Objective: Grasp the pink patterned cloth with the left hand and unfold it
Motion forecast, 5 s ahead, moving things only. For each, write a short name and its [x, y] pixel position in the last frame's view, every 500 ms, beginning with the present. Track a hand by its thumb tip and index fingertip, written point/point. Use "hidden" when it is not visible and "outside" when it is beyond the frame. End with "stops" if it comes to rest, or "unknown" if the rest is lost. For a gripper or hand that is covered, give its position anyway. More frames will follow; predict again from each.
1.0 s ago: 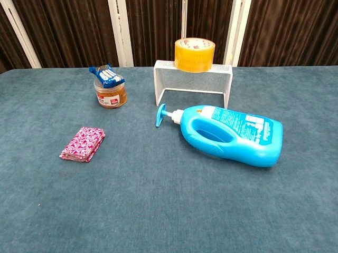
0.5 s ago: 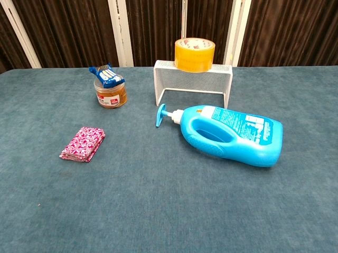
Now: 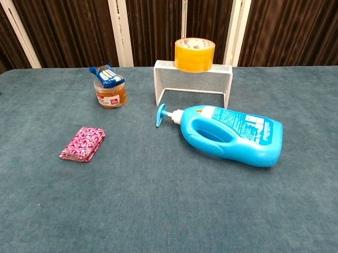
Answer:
pink patterned card stack: [83, 143] [83, 143] [85, 143] [88, 139] [85, 142] [99, 164] [98, 167] [98, 169] [80, 162] [40, 168] [33, 178]
pink patterned card stack: [83, 145] [83, 145] [85, 145] [88, 141] [86, 144] [99, 167] [97, 169] stops
left robot hand: outside [33, 155]/[65, 109] [71, 160]/[96, 123] [77, 155]/[97, 112] [71, 160]/[99, 111] [84, 181]/[114, 132] [81, 184]/[111, 133] [82, 187]/[114, 135] [64, 181]/[99, 125] [22, 188]/[63, 130] [16, 198]/[56, 140]

